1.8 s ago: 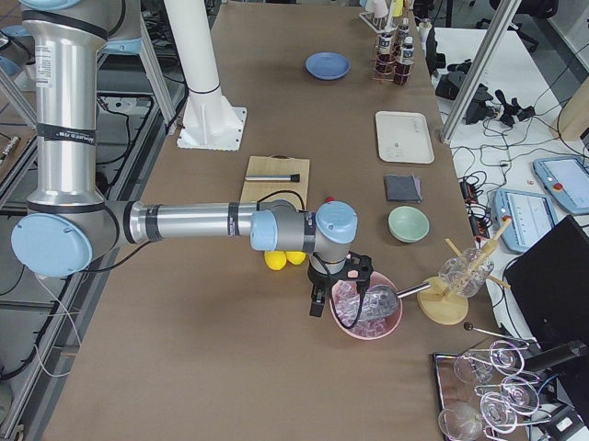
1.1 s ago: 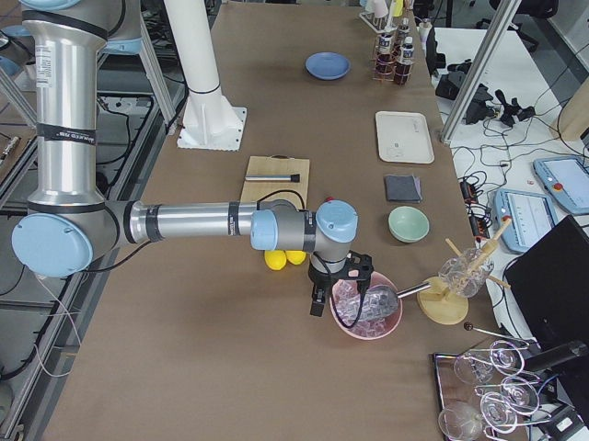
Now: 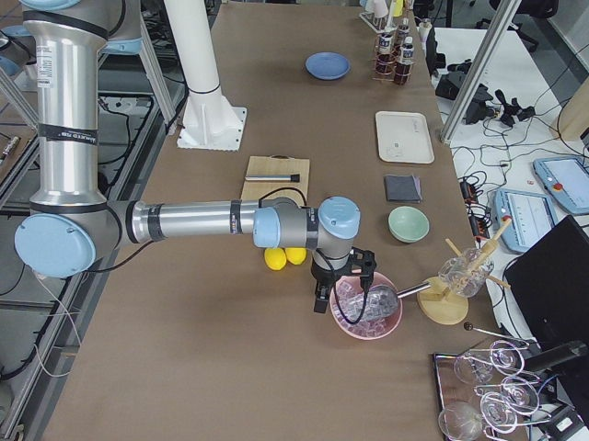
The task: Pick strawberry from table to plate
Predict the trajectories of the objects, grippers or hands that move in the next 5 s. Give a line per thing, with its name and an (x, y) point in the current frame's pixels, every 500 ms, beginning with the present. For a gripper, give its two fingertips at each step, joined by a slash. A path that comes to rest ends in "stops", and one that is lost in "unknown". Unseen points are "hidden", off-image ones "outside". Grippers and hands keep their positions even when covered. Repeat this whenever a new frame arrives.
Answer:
blue plate: (328, 65) (328, 65) (328, 65) (328, 65) (328, 65) (328, 65) (328, 65) (328, 65) (333, 72) (339, 79) (342, 88)
robot's left gripper: outside outside outside (354, 18)/(351, 24) (346, 42)/(344, 47) (342, 49)/(339, 54) (336, 52)/(334, 56) (331, 59)/(329, 61) (331, 60)/(331, 60) (338, 62)/(338, 62) (341, 84)/(341, 84)
robot's right gripper: (323, 279)/(319, 309) (328, 274)/(325, 304) (349, 253)/(356, 282) (350, 231)/(359, 258) (349, 217)/(355, 241) stops

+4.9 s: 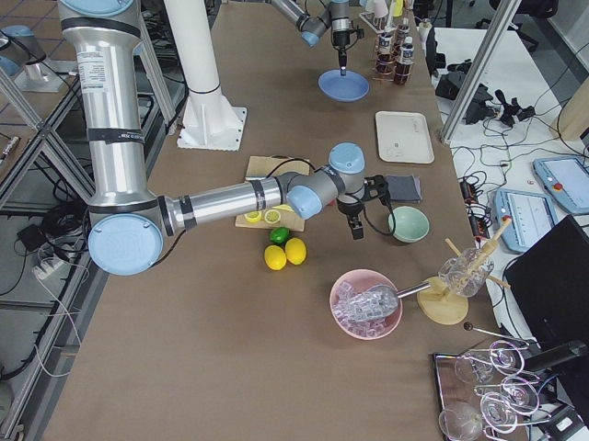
blue plate: (343, 85) (339, 101) (335, 117) (332, 129) stops
robot's left gripper: (341, 78)/(342, 78) (337, 104)/(337, 104) (331, 115)/(331, 116) (332, 110)/(332, 114) (340, 82)/(340, 86) (351, 38)/(348, 44) outside/(351, 7) outside stops
robot's right gripper: (349, 213)/(356, 237) (349, 214)/(356, 237) (349, 214)/(356, 238) (349, 213)/(355, 236) (349, 198)/(353, 220) (347, 184)/(350, 206) (343, 183)/(346, 204) (335, 191)/(338, 211) (330, 192)/(333, 210) (330, 197)/(331, 207) (330, 192)/(330, 198)

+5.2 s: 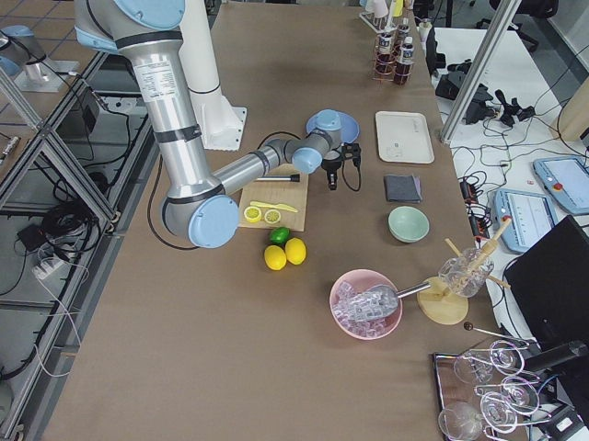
red strawberry: (331, 186) hidden hidden hidden hidden (328, 130) (328, 130) hidden hidden hidden (328, 130)
robot's right gripper: (332, 183)/(333, 189) (335, 147)/(335, 153) (334, 128)/(333, 133) (329, 127)/(329, 132) (329, 127)/(328, 133) (336, 116)/(334, 131) (350, 116)/(351, 131) (352, 145)/(358, 162) (346, 191)/(356, 211) (323, 250)/(328, 277) (315, 270)/(315, 299)

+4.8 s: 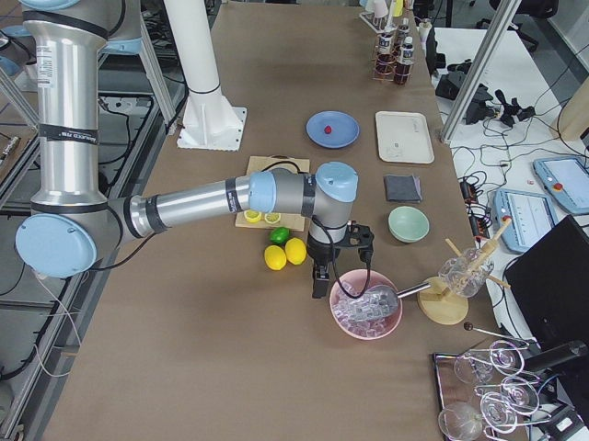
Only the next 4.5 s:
robot's right gripper: (316, 267)/(317, 296) (316, 270)/(316, 300) (324, 285)/(324, 315) (324, 286)/(325, 316) (327, 279)/(328, 310) (323, 281)/(324, 312) stops

